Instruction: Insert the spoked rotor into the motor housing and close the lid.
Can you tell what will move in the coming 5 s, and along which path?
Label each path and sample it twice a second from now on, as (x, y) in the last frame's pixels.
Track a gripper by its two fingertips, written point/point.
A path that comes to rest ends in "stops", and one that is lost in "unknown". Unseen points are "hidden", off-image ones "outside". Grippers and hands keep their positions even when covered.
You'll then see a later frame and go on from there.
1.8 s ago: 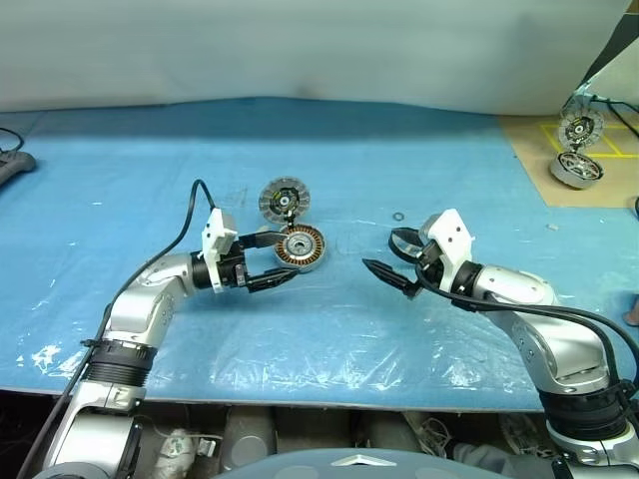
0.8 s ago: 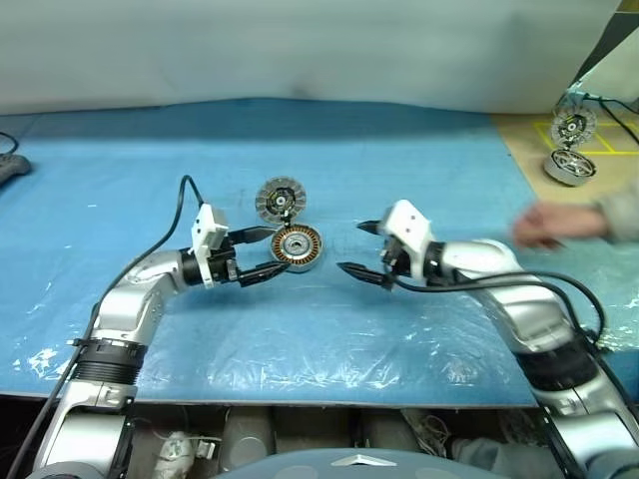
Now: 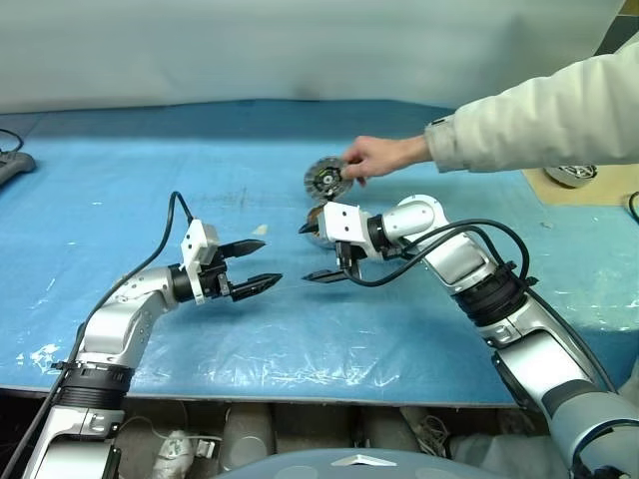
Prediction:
round motor housing: (330, 226) (342, 219) (344, 219) (344, 219) (344, 219) (330, 242) (326, 254) stops
round motor lid: (329, 179) (341, 172) (342, 172) (342, 172) (343, 173) (324, 193) (321, 204) (317, 208) stops
left gripper: (267, 242)/(284, 275) (271, 241)/(287, 274) (275, 242)/(291, 274) (277, 243)/(293, 275) (277, 247)/(294, 280) (275, 253)/(292, 287) (275, 257)/(292, 291) (280, 254)/(297, 288) stops
right gripper: (298, 232)/(302, 278) (331, 213)/(329, 252) (345, 207)/(343, 242) (345, 214)/(340, 253) (344, 208)/(340, 241) (333, 228)/(331, 263) (327, 239)/(323, 275) (330, 233)/(326, 269) (366, 211)/(362, 228) (392, 202)/(384, 209) (391, 212)/(381, 221)

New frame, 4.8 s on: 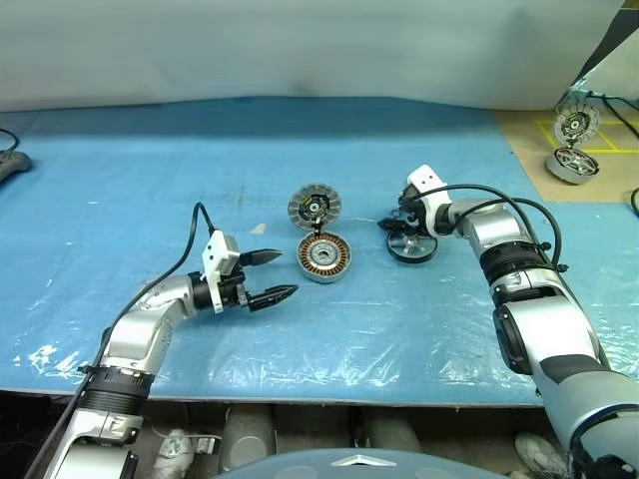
small dark washer ring: (396, 214) (394, 216) (375, 232) (351, 251) (331, 252) stops
left gripper: (283, 252)/(300, 286) (282, 254)/(298, 287) (283, 253)/(299, 288) (285, 254)/(301, 289) (288, 253)/(307, 289) (286, 252)/(308, 288) (284, 252)/(307, 287) (282, 257)/(304, 292) (276, 266)/(296, 300) (273, 269)/(291, 303) (272, 271)/(290, 303)
right gripper: (390, 212)/(376, 223) (392, 213)/(387, 220) (373, 228)/(371, 235) (350, 245)/(348, 256) (331, 246)/(328, 257) (326, 245)/(323, 255) (326, 249)/(323, 258) (326, 249)/(324, 259) (328, 246)/(323, 260) (327, 243)/(318, 264) (327, 241)/(317, 264)

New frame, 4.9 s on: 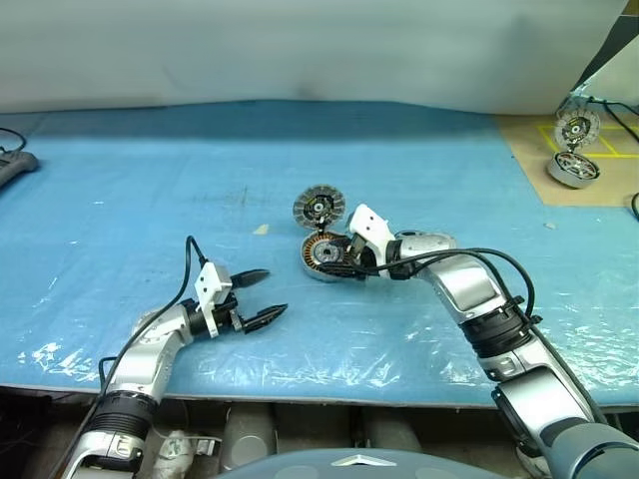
left gripper: (271, 271)/(289, 304) (276, 267)/(295, 300) (285, 259)/(305, 293) (279, 256)/(299, 291) (288, 259)/(308, 293) (283, 263)/(303, 297) (278, 268)/(298, 301) (285, 261)/(305, 294) (288, 258)/(308, 291) (284, 262)/(304, 294) (279, 266)/(299, 299)
right gripper: (327, 242)/(316, 266) (326, 240)/(321, 253) (326, 239)/(324, 244) (321, 248)/(320, 253) (322, 249)/(321, 254) (323, 248)/(323, 253) (325, 247)/(324, 252) (352, 240)/(347, 249) (399, 227)/(388, 242) (421, 231)/(407, 250) (421, 242)/(409, 259)

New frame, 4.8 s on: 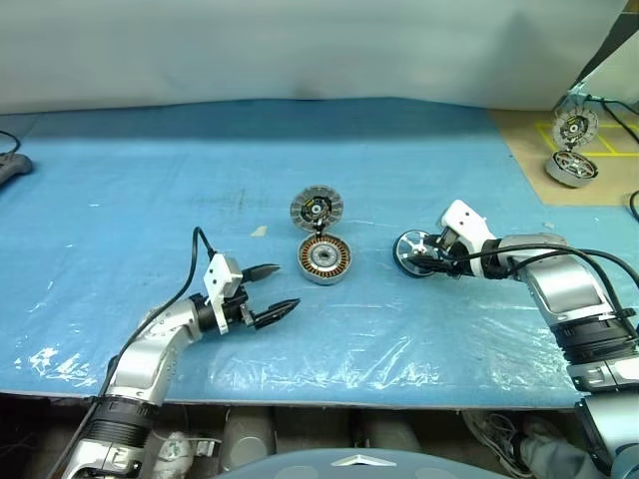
spoked rotor: (416, 253) (414, 253) (374, 243) (346, 241) (339, 243) (334, 241) (326, 237) (326, 241) (326, 245) (326, 248) (321, 252)
left gripper: (281, 266)/(301, 299) (278, 265)/(297, 297) (275, 265)/(294, 297) (285, 258)/(307, 291) (291, 250)/(314, 284) (290, 248)/(313, 282) (285, 257)/(307, 289) (280, 262)/(300, 294) (275, 267)/(294, 299) stops
right gripper: (423, 239)/(407, 259) (418, 246)/(410, 257) (379, 237)/(373, 247) (350, 233)/(345, 244) (343, 236)/(339, 247) (338, 234)/(334, 245) (330, 230)/(326, 241) (330, 233)/(326, 245) (330, 236)/(325, 250) stops

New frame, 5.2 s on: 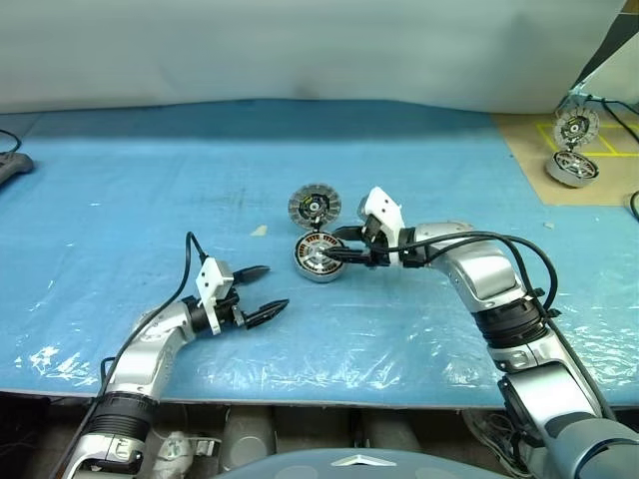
round motor housing: (321, 257) (321, 257) (321, 257) (321, 257) (326, 257) (329, 257) (335, 259) (338, 259) (335, 260) (329, 260) (328, 258)
round motor lid: (315, 207) (315, 207) (315, 207) (315, 207) (323, 207) (326, 209) (340, 242) (341, 253) (337, 253) (331, 252) (329, 252)
spoked rotor: (319, 253) (319, 253) (319, 253) (319, 253) (326, 253) (329, 254) (335, 256) hidden hidden hidden hidden
left gripper: (271, 267)/(290, 299) (271, 267)/(291, 299) (269, 247)/(288, 274) (257, 208)/(273, 220) (284, 182)/(288, 184) (316, 184)/(319, 187) (357, 235)/(359, 238) (345, 258)/(347, 262) (313, 249)/(315, 253) (279, 245)/(281, 249) (271, 263)/(273, 267)
right gripper: (332, 233)/(321, 251) (322, 243)/(318, 252) (328, 246)/(326, 251) (348, 239)/(346, 243) (361, 246)/(360, 250) (380, 255)/(378, 259) (414, 251)/(412, 255) (403, 274)/(400, 278) (391, 252)/(386, 257) (371, 235)/(363, 247) (348, 233)/(334, 257)

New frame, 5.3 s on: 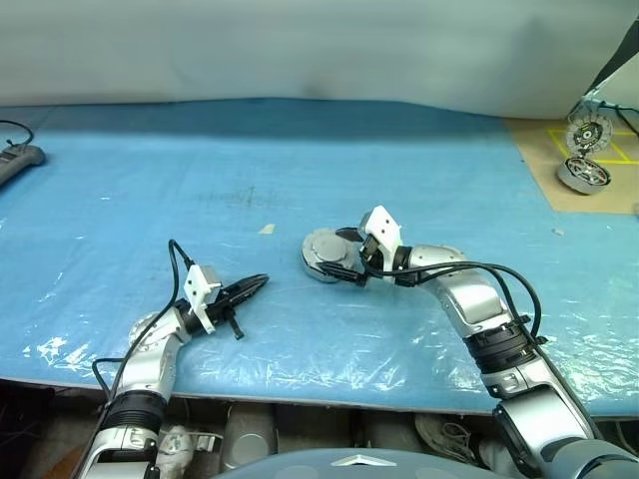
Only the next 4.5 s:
round motor housing: (327, 257) (326, 257) (326, 255) (326, 253) (326, 251) (328, 253) (331, 260) (334, 267) (331, 269) (327, 270)
round motor lid: (329, 252) (326, 252) (327, 251) (327, 249) (327, 246) (328, 248) (331, 255) (334, 261) (331, 264) (327, 265)
left gripper: (267, 274)/(269, 278) (272, 274)/(274, 278) (276, 273)/(278, 277) (276, 273)/(278, 277) (277, 273)/(279, 276) (279, 270)/(281, 274) (284, 266)/(286, 270) (289, 261)/(291, 265) (315, 226)/(317, 230) (305, 233)/(307, 237)
right gripper: (334, 232)/(316, 263) (333, 234)/(318, 262) (334, 233)/(319, 259) (334, 231)/(319, 257) (333, 229)/(318, 255) (334, 231)/(319, 258) (336, 237)/(323, 265) (339, 242)/(327, 272) (336, 244)/(324, 274) (332, 245)/(321, 275)

